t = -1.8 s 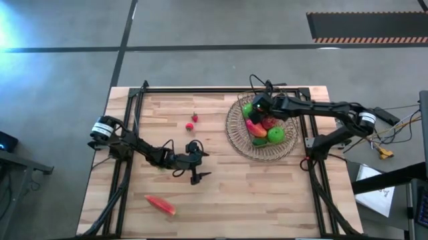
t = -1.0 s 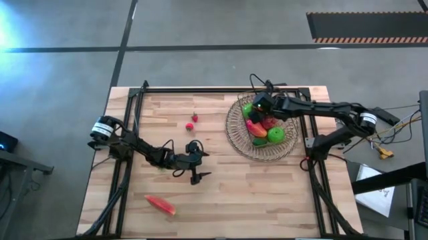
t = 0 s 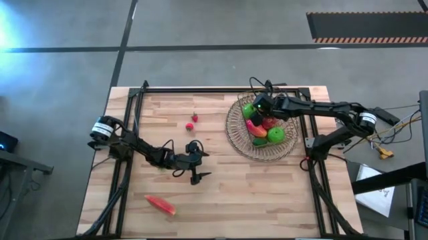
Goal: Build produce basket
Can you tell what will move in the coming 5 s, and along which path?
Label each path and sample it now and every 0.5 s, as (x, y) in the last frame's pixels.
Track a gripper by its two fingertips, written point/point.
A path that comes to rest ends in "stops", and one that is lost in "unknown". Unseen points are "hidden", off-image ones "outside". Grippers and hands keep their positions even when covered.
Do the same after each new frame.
red-yellow apple: hidden hidden (261, 100) hidden hidden (253, 101) (253, 101) (254, 100) (255, 99) (258, 99) (261, 99)
robot's right gripper: (256, 113)/(268, 104) (264, 114)/(277, 106) (262, 107)/(276, 100) (255, 104)/(268, 96) (255, 104)/(265, 98) (253, 105)/(262, 99) (246, 107)/(255, 102) (246, 107)/(256, 101) (256, 102)/(267, 98) stops

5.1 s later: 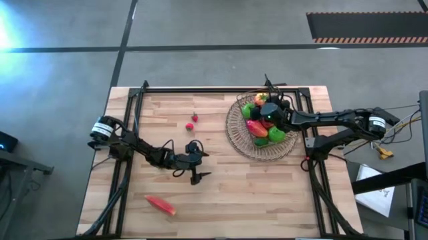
watermelon slice: (160, 205) (160, 205) (160, 205) (160, 205) (160, 205) (160, 205) (164, 205) (171, 205) (179, 205) (182, 204) (182, 203)
robot's left gripper: (210, 156)/(212, 172) (210, 156)/(212, 172) (209, 156)/(211, 172) (201, 152)/(203, 169) (173, 158)/(175, 175) (154, 187)/(154, 204) (143, 194)/(147, 211) (162, 185)/(166, 202) (183, 181)/(185, 198) (183, 179)/(185, 197) (181, 177)/(184, 194)
robot's right gripper: (255, 103)/(268, 100) (257, 104)/(271, 99) (251, 109)/(263, 103) (238, 144)/(248, 132) (226, 167)/(234, 154) (217, 178)/(223, 163) (208, 185)/(213, 170) (209, 195)/(211, 179) (210, 204)/(211, 188) (191, 204)/(189, 189) (189, 205)/(187, 196)

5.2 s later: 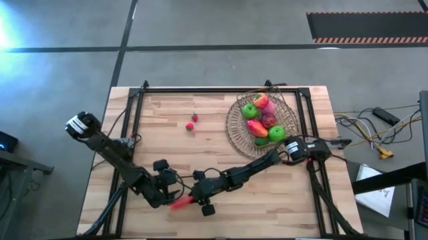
watermelon slice: (183, 202) (202, 189) (241, 149) (265, 119) (265, 130) (265, 134) (265, 137) (265, 137) (265, 136) (264, 134) (263, 132)
robot's left gripper: (177, 174)/(180, 191) (181, 173)/(184, 190) (188, 170)/(193, 187) stops
robot's right gripper: (190, 200)/(189, 195) (207, 194)/(207, 190) (251, 152)/(255, 148) (280, 124)/(283, 120) (279, 129)/(281, 125) (277, 135)/(278, 131) (274, 137)/(275, 133) (274, 138)/(276, 132) (274, 138)/(277, 130) (274, 135)/(275, 134) (273, 133)/(273, 132)

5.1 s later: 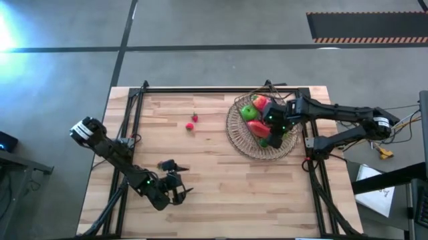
red strawberry: (161, 165) (161, 165) hidden (161, 165) (161, 165) (161, 164) (161, 163) (160, 163) (161, 164) (176, 166) (201, 168)
robot's left gripper: (189, 171)/(193, 188) (189, 171)/(193, 188) (184, 167)/(189, 184) (165, 156)/(173, 170) (152, 165)/(158, 181) (157, 155)/(163, 169) (158, 157)/(166, 171) (159, 158)/(166, 170) (161, 162)/(165, 169) (169, 168)/(171, 172) (204, 166)/(204, 172)
robot's right gripper: (272, 133)/(272, 132) (271, 135)/(273, 132) (250, 131)/(252, 127) (226, 162)/(227, 160) (217, 187)/(217, 184) (216, 187)/(217, 185) (216, 186)/(216, 184) (215, 186)/(216, 184) (215, 187)/(216, 185) (221, 188)/(222, 186) (234, 197)/(235, 195)

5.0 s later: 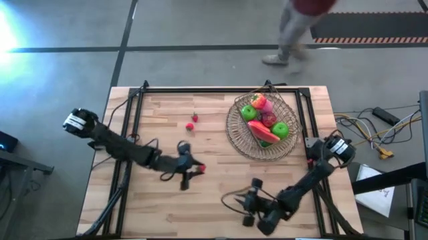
red strawberry: (201, 168) (241, 151) hidden hidden hidden hidden (257, 115) stops
robot's left gripper: (204, 166)/(204, 172) (254, 136)/(254, 143) (262, 113)/(263, 119) (260, 113)/(262, 118) (260, 112)/(262, 118) (259, 109)/(262, 119) (252, 98)/(254, 110) (205, 111)/(208, 122) (183, 132)/(187, 141) (184, 125)/(189, 134) (190, 123)/(195, 131)
robot's right gripper: (234, 197)/(235, 195) (247, 210)/(248, 208) (247, 210)/(247, 207) (247, 208)/(247, 206) (247, 208)/(247, 206) (247, 208)/(247, 206) (247, 208)/(247, 206) (246, 205)/(247, 203) (240, 193)/(241, 191) stops

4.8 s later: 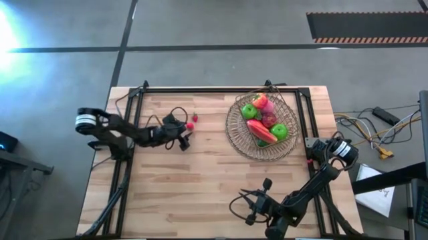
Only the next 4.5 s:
red strawberry: (189, 127) (194, 129) (199, 131) (206, 150) (212, 164) (218, 176) (221, 183) (221, 185) (224, 189) (238, 190)
robot's left gripper: (188, 123)/(193, 132) (195, 122)/(200, 130) (199, 130)/(202, 138) (204, 146)/(204, 152) (218, 166)/(216, 173) (222, 178)/(220, 185) (223, 183)/(220, 189) (223, 184)/(221, 190) (225, 180)/(221, 188) (219, 166)/(218, 177)
robot's right gripper: (239, 192)/(240, 190) (239, 192)/(240, 190) (239, 192)/(240, 190) (241, 195)/(242, 193) (238, 197)/(238, 195) (231, 194)/(234, 186) (223, 190)/(225, 180) (220, 190)/(221, 181) (221, 190)/(222, 184) (235, 198)/(237, 192)

